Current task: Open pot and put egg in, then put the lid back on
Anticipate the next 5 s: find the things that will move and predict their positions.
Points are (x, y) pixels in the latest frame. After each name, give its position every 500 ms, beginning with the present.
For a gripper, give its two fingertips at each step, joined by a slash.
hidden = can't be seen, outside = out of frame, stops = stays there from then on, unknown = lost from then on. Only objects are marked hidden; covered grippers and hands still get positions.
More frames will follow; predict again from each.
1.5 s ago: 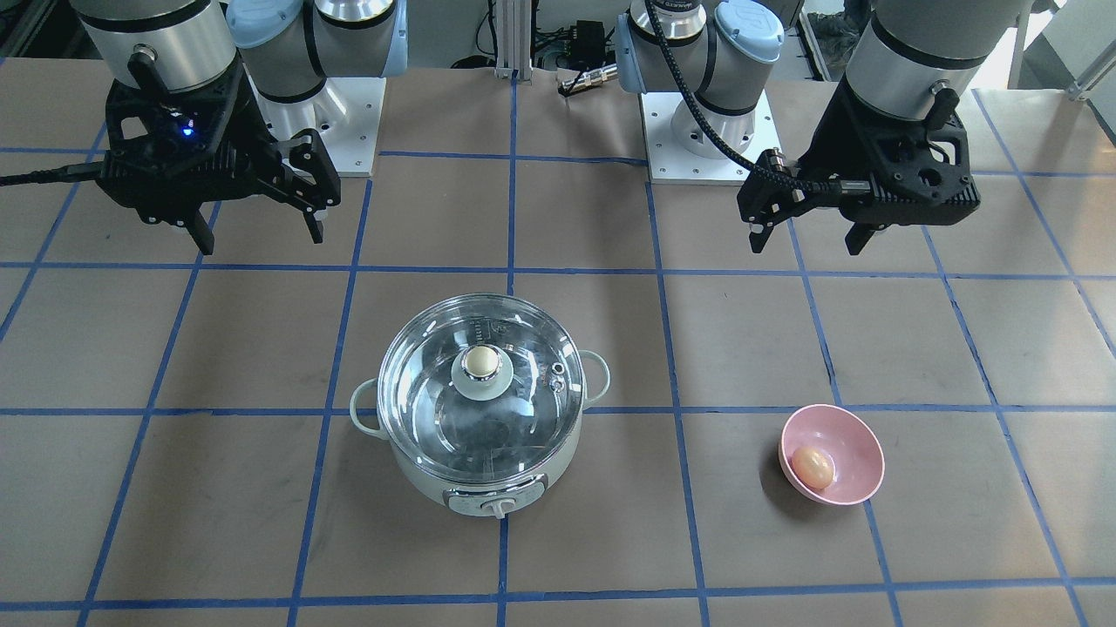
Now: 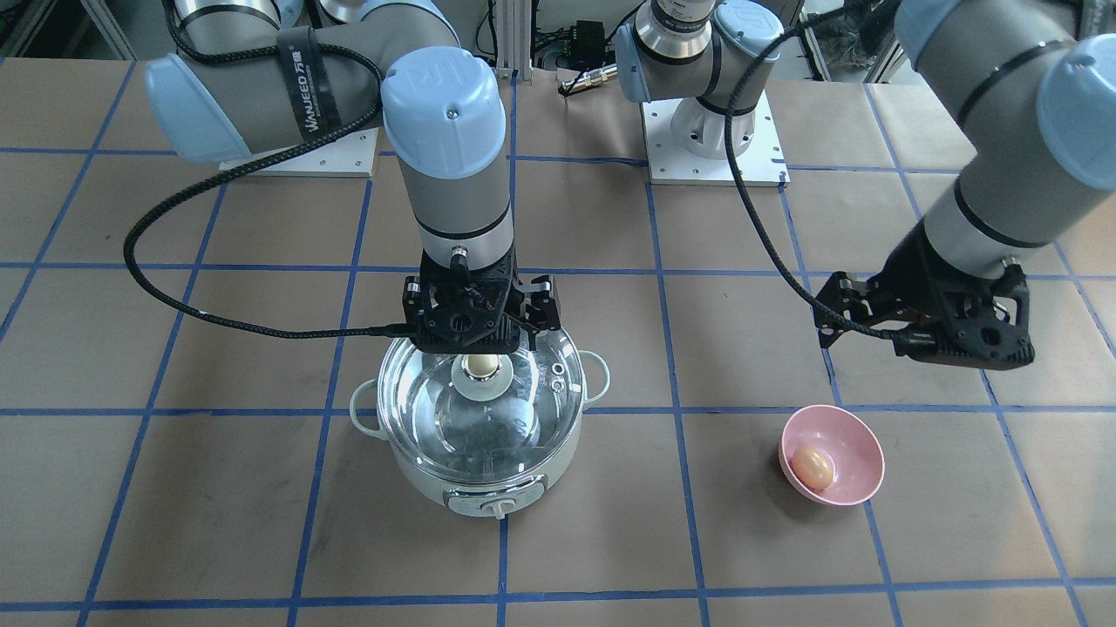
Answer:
glass pot lid: (481, 385) (481, 385) (481, 385) (477, 385) (386, 386) (295, 386) (228, 386) (211, 383) (201, 381) stops
robot's left gripper: (891, 346)/(822, 340) (893, 389)/(831, 384) (876, 414)/(817, 409) (863, 435)/(816, 431) (851, 445)/(808, 442) (847, 453)/(804, 451) (846, 456)/(804, 454) (840, 456)/(799, 454) (837, 457)/(798, 455) stops
robot's right gripper: (528, 346)/(449, 346) (529, 367)/(454, 365) (522, 374)/(451, 371) (499, 380)/(457, 379) (487, 379)/(444, 378) (366, 376)/(318, 379) (227, 373)/(176, 381) (215, 371)/(165, 380) stops

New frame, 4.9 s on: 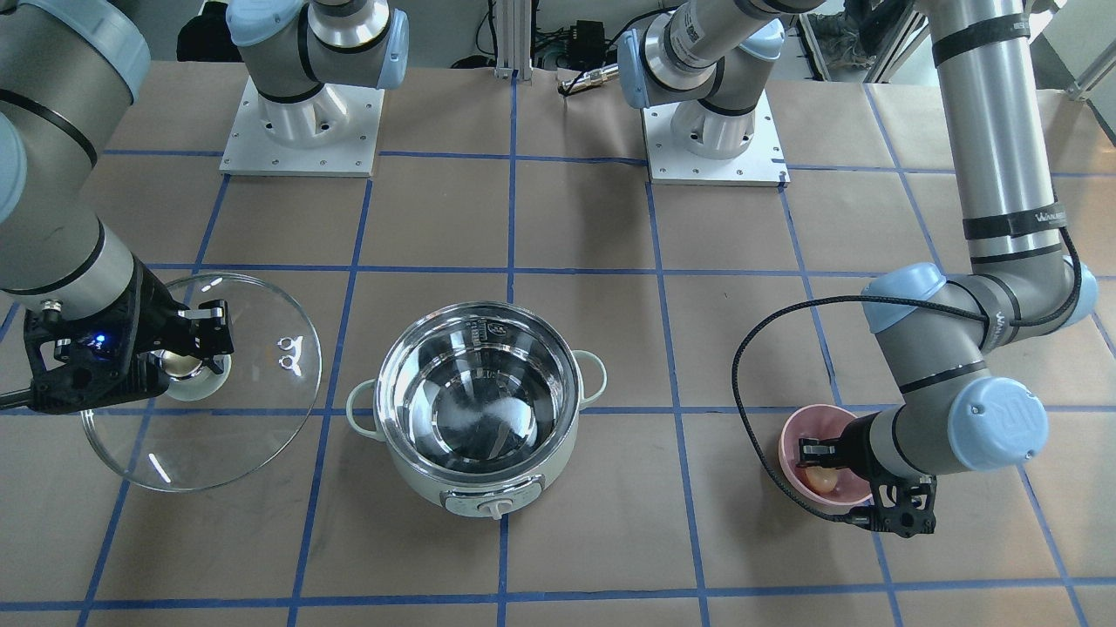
glass pot lid: (201, 381) (201, 381) (202, 381) (203, 381) (204, 381) (205, 381) (205, 381) (215, 380) (301, 371) (387, 362) (432, 363)
brown egg: (818, 474) (813, 447) (808, 421) (766, 399) (636, 386) (583, 392) (548, 403) (516, 414) (519, 424) (522, 434) (525, 435)
robot's left gripper: (830, 461)/(800, 460) (835, 441)/(804, 440) (859, 413)/(825, 414) (785, 387)/(747, 391) (648, 368)/(610, 370) (560, 376)/(522, 378) (534, 381)/(494, 384) (589, 371)/(514, 376) (787, 354)/(703, 358) (879, 300)/(788, 306) (879, 298)/(788, 304)
robot's right gripper: (218, 371)/(168, 380) (218, 370)/(168, 380) (219, 370)/(169, 380) (219, 371)/(170, 380) (220, 371)/(171, 381) (220, 370)/(171, 380) (221, 370)/(172, 380) (221, 370)/(171, 379) (258, 360)/(208, 368) (389, 336)/(339, 340) (479, 364)/(433, 366)

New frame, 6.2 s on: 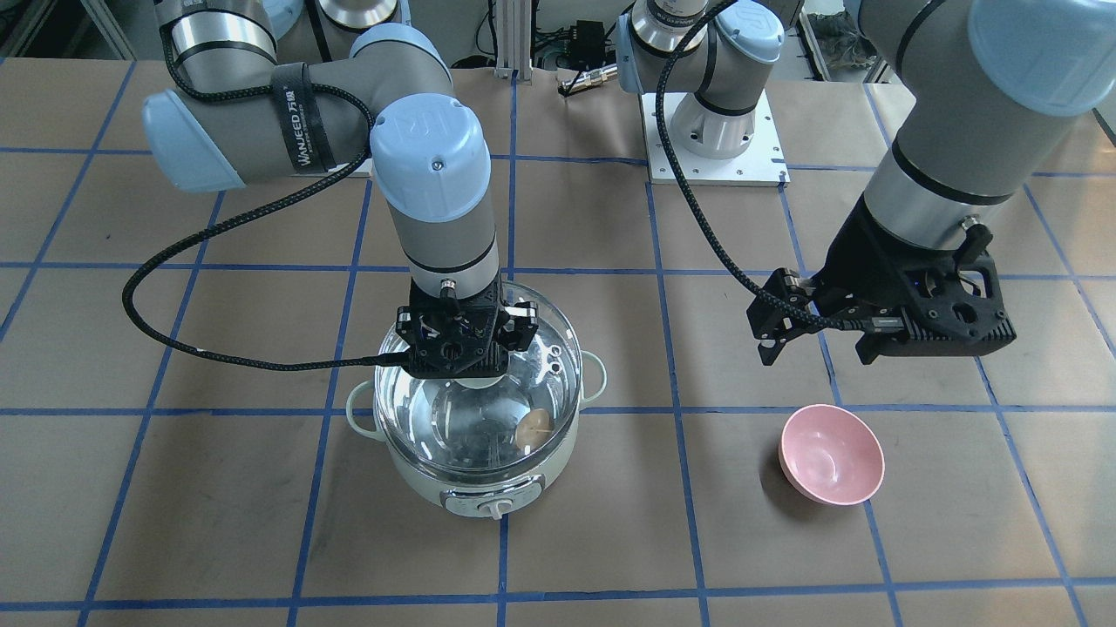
robot's left gripper: (856, 357)/(767, 359) (868, 346)/(778, 349) (870, 327)/(780, 332) (879, 318)/(789, 324) (875, 323)/(785, 329) (857, 319)/(769, 324) (851, 318)/(764, 323) (849, 317)/(762, 321) (848, 303)/(761, 306) stops
robot's right gripper: (499, 365)/(458, 366) (503, 364)/(462, 366) (505, 368)/(464, 370) (501, 370)/(460, 373) (501, 372)/(460, 375) (503, 376)/(454, 379) (510, 382)/(439, 386) (422, 364)/(335, 372) (304, 265)/(208, 272) (303, 246)/(207, 254) (305, 245)/(210, 253)

